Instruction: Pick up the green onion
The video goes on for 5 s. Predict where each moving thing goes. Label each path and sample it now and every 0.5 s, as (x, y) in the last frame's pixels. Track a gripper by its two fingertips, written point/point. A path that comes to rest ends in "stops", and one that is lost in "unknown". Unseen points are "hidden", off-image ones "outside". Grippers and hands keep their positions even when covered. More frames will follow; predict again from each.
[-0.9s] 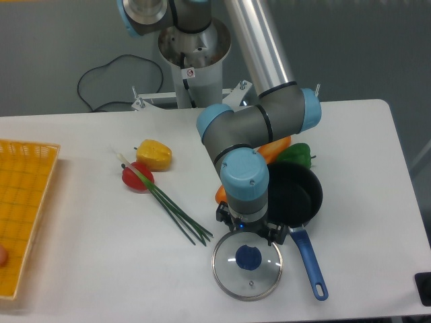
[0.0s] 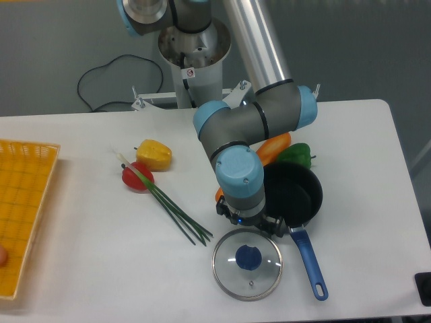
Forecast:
gripper: (269, 234)/(234, 221) (270, 218)/(234, 209) (255, 210)/(218, 214) (206, 211)/(170, 219) (184, 199)/(149, 206) (177, 194)/(143, 202) (176, 194)/(143, 201) (174, 191)/(142, 198) (168, 193)/(142, 198) (168, 194)/(143, 199) (164, 196)/(147, 200)

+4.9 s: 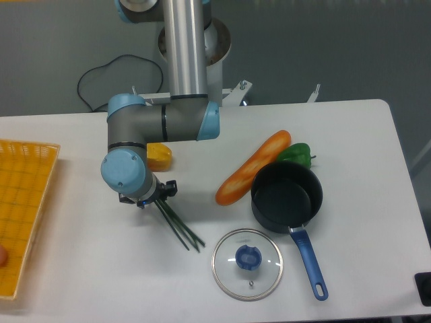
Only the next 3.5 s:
green onion: (163, 205) (160, 212) (156, 217) (161, 217) (187, 214) (223, 208) (246, 202) (252, 199)
gripper: (165, 196)/(147, 200) (162, 198)/(151, 200) (160, 198)/(151, 200) (162, 205)/(153, 205) (196, 201)/(187, 198) (244, 195)/(234, 190) (263, 191)/(253, 186) (263, 189)/(253, 184)

